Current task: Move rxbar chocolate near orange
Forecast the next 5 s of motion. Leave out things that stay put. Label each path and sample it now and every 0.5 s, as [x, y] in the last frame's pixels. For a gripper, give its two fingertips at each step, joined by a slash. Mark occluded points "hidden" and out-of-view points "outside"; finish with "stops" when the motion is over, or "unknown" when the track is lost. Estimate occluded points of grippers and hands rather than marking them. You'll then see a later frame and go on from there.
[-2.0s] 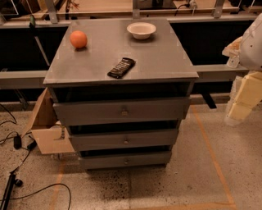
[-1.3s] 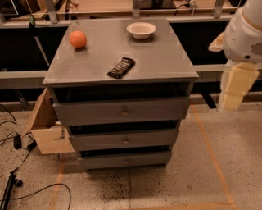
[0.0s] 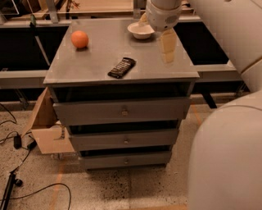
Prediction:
robot gripper: [168, 62]/[138, 25] [161, 60]/[130, 26] [153, 58]/[121, 27] [150, 63]/[116, 34] [146, 68]/[112, 42] [144, 72]/[109, 48] [143, 73]/[107, 52] [142, 75]/[106, 55] [140, 76]/[109, 60] [140, 76]/[113, 64] [138, 76]/[116, 66]

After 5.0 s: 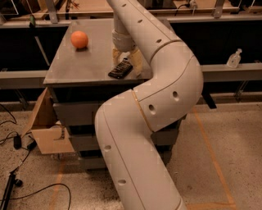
black rxbar chocolate bar: [122, 69] [123, 69] [123, 69] [123, 69] [124, 69] [124, 69] [124, 69] [124, 69] [124, 69] [126, 70] [128, 71]
robot gripper: [138, 76]/[116, 66] [138, 76]/[116, 66] [139, 76]/[116, 66] [139, 76]/[116, 66] [139, 76]/[117, 66] [139, 76]/[117, 66] [139, 76]/[117, 66] [139, 76]/[117, 66] [139, 76]/[118, 66] [138, 75]/[120, 67] [137, 74]/[122, 68]

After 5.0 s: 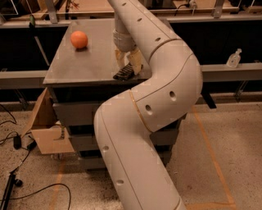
black rxbar chocolate bar: [128, 71] [128, 71] [128, 71] [128, 70] [127, 70] [126, 70] [126, 70] [126, 70] [126, 70] [127, 69] [130, 64]
robot gripper: [137, 74]/[122, 68] [137, 74]/[122, 68] [137, 74]/[122, 68] [136, 73]/[122, 68] [136, 73]/[122, 68] [135, 73]/[122, 67] [135, 73]/[122, 67] [134, 73]/[121, 67] [134, 73]/[121, 67] [135, 71]/[122, 65] [138, 68]/[126, 59]

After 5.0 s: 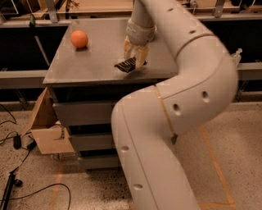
black rxbar chocolate bar: [130, 64] [133, 43] [131, 34] [126, 29] [117, 25] [103, 23] [101, 34] [102, 35] [99, 31] [95, 33] [90, 34]
robot gripper: [138, 68]/[126, 59] [140, 50]/[130, 35] [135, 45]/[129, 27] [127, 40]/[127, 22] [118, 36]/[119, 20] [102, 33]/[106, 19] [99, 41]/[104, 30] [99, 41]/[106, 31] [96, 38]/[103, 27] [92, 39]/[99, 29] [88, 40]/[95, 30]

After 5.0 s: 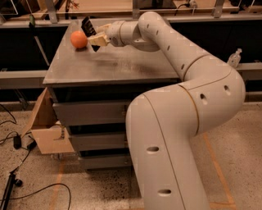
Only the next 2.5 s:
black rxbar chocolate bar: [90, 34] [89, 38] [93, 50] stops
robot gripper: [88, 40]/[95, 30] [86, 41]/[94, 28] [86, 43]/[99, 25] [85, 49]/[109, 19] [95, 42]/[121, 10] [104, 34]/[133, 1]

